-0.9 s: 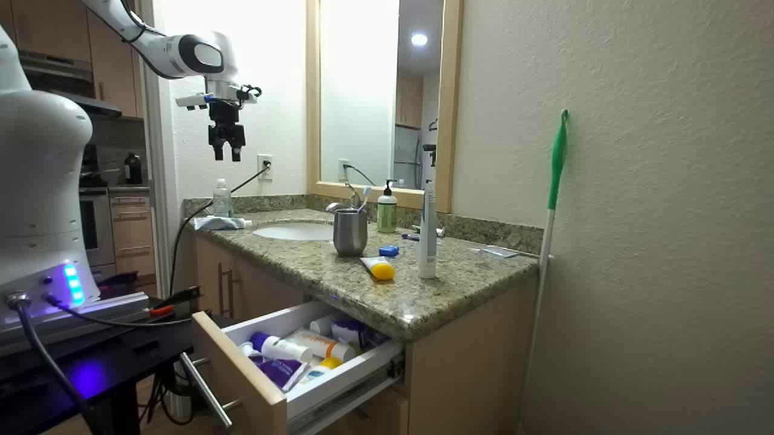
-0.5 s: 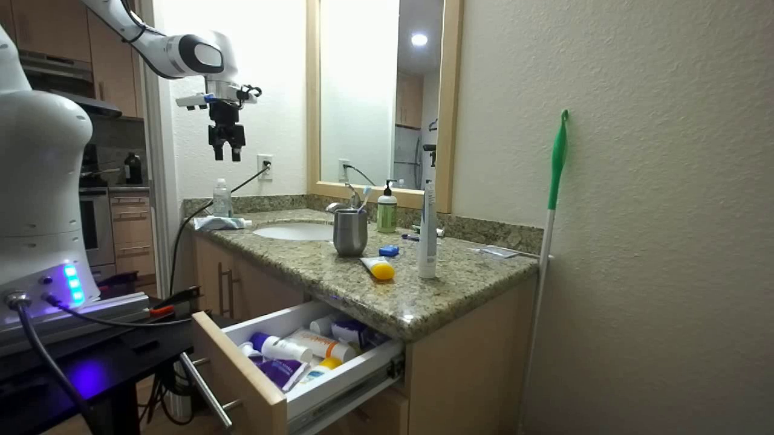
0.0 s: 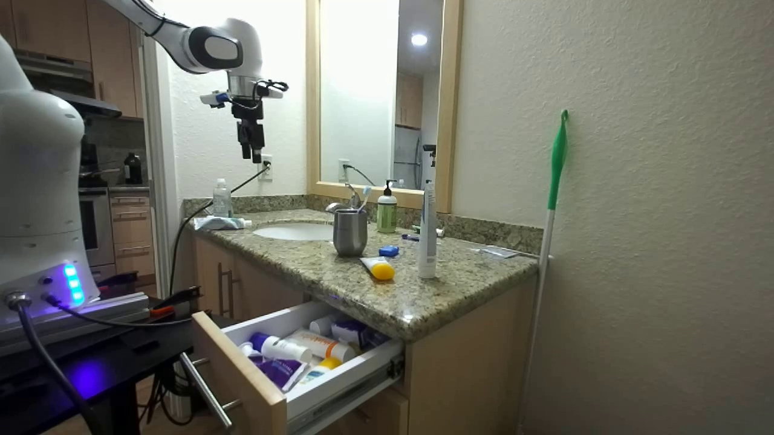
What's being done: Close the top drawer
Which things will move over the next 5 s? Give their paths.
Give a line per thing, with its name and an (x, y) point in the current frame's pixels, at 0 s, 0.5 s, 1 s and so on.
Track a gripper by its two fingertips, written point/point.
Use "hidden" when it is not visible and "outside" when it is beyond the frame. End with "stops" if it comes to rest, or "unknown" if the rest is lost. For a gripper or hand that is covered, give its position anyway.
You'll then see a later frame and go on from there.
wooden drawer with metal handle: (288, 367) (288, 367) (288, 367) (288, 367) (288, 367) (288, 367) (288, 367) (288, 367) (288, 367) (288, 367) (307, 366)
gripper: (258, 163)/(248, 159) (255, 181)/(254, 172) (253, 181)/(253, 172) (226, 192)/(230, 184) (187, 220)/(211, 210) (178, 277)/(224, 264) (180, 292)/(228, 281) (135, 330)/(200, 322) (90, 371)/(174, 362) (134, 377)/(212, 368) (192, 408)/(270, 390)

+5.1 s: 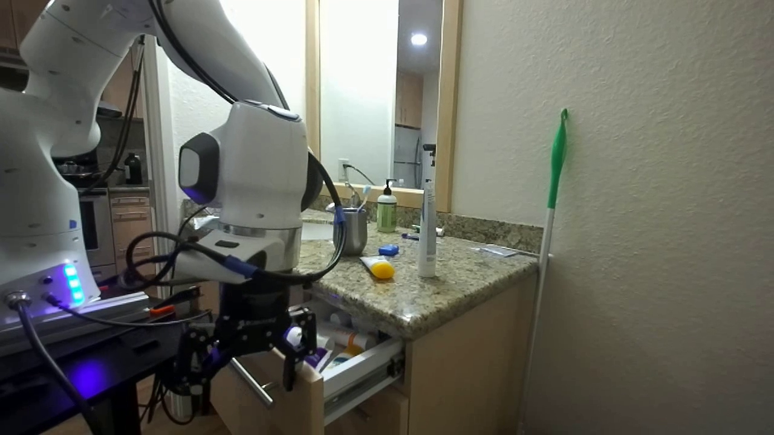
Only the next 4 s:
wooden drawer with metal handle: (310, 366) (327, 356) (345, 346) (345, 346) (345, 346) (345, 346) (351, 343) stops
gripper: (203, 411)/(281, 390) (267, 383)/(325, 358) (274, 347)/(321, 324) (144, 341)/(210, 322) (215, 355)/(270, 330) (258, 396)/(311, 366) (301, 401)/(348, 368) (274, 402)/(323, 369) (161, 390)/(234, 352)

